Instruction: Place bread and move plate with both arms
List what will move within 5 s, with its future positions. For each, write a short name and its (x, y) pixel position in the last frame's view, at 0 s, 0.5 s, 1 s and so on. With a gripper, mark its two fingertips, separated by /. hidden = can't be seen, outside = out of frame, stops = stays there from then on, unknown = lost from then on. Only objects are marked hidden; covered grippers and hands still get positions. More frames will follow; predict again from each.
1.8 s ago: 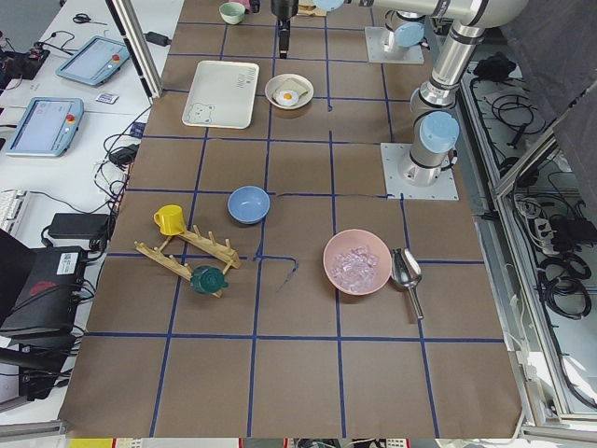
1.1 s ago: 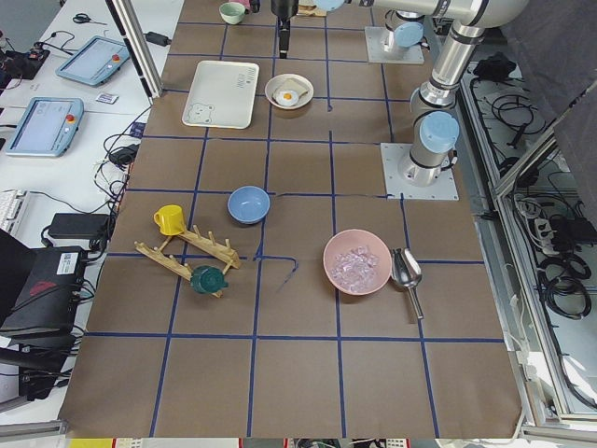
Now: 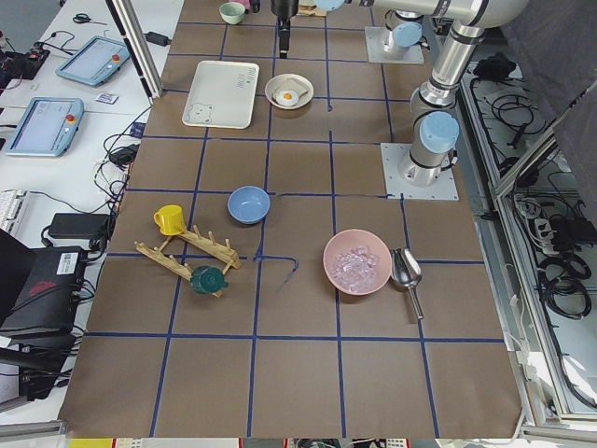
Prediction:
robot's right gripper: outside outside outside outside outside outside outside outside (294, 2)/outside (302, 7)/outside (301, 6)/(302, 0)

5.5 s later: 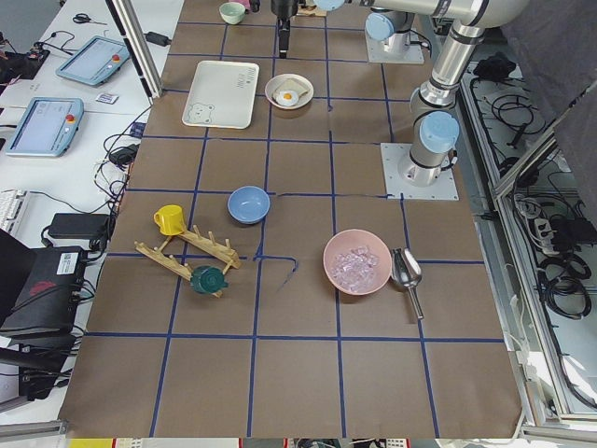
plain bread slice: (311, 10) (311, 10) (311, 10) hidden hidden (282, 50) (286, 61) (293, 78) (292, 84) (291, 90) (291, 91)
robot's right gripper: (301, 7)/(301, 2) (302, 4)/(302, 3) (302, 0)/outside outside outside (280, 36)/(281, 35) (290, 63)/(290, 62) (294, 78)/(294, 77) (297, 83)/(297, 82) (295, 85)/(296, 84) (289, 84)/(291, 77)

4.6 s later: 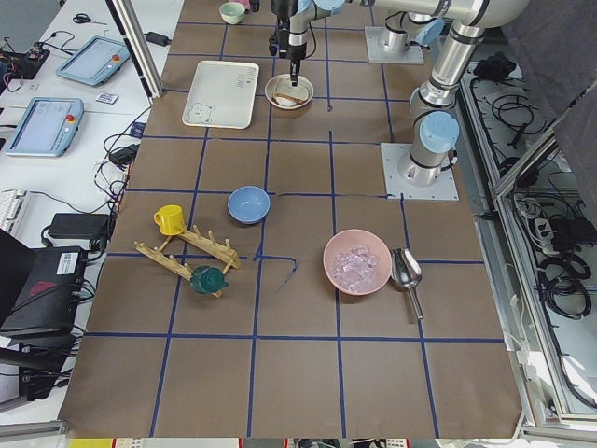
plain bread slice: (291, 91) (291, 91) (291, 91) (291, 91) (291, 91) (291, 91) (289, 91) (282, 89) (276, 88) (266, 87) (248, 88)
cream plate with bread and egg: (289, 91) (289, 91) (289, 91) (289, 91) (289, 91) (289, 91) (287, 91) (281, 89) (275, 88) (265, 87) (246, 89)
robot's left gripper: (283, 59)/(281, 40) (282, 59)/(280, 39) (281, 77)/(280, 59) (281, 109)/(276, 91) (286, 114)/(282, 97) (292, 118)/(288, 102) (295, 118)/(293, 106) (295, 115)/(295, 111) (290, 110)/(290, 109) (276, 100)/(275, 99) (245, 95)/(245, 94)
robot's right gripper: (295, 86)/(296, 83) (283, 80)/(285, 71) (266, 47)/(267, 35) (270, 8)/outside outside stops

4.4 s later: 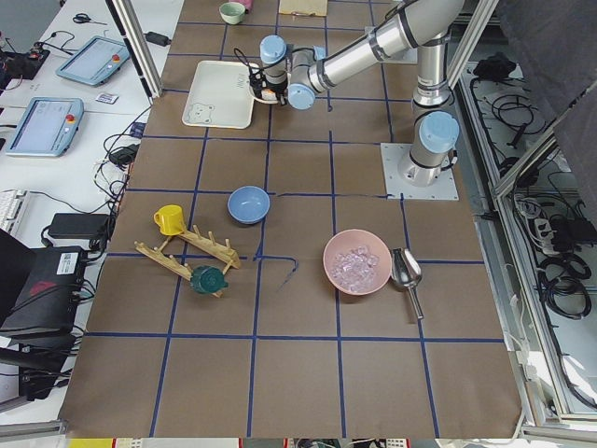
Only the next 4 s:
plain bread slice: (271, 87) (253, 87) (234, 88) (219, 89) stops
cream plate with bread and egg: (271, 87) (251, 88) (232, 89) (216, 91) stops
robot's left gripper: (281, 103)/(281, 102) (254, 95)/(254, 94) (226, 100)/(226, 99) (224, 107)/(223, 105) (235, 103)/(229, 87) (265, 78)/(262, 58) (288, 67)/(287, 50) stops

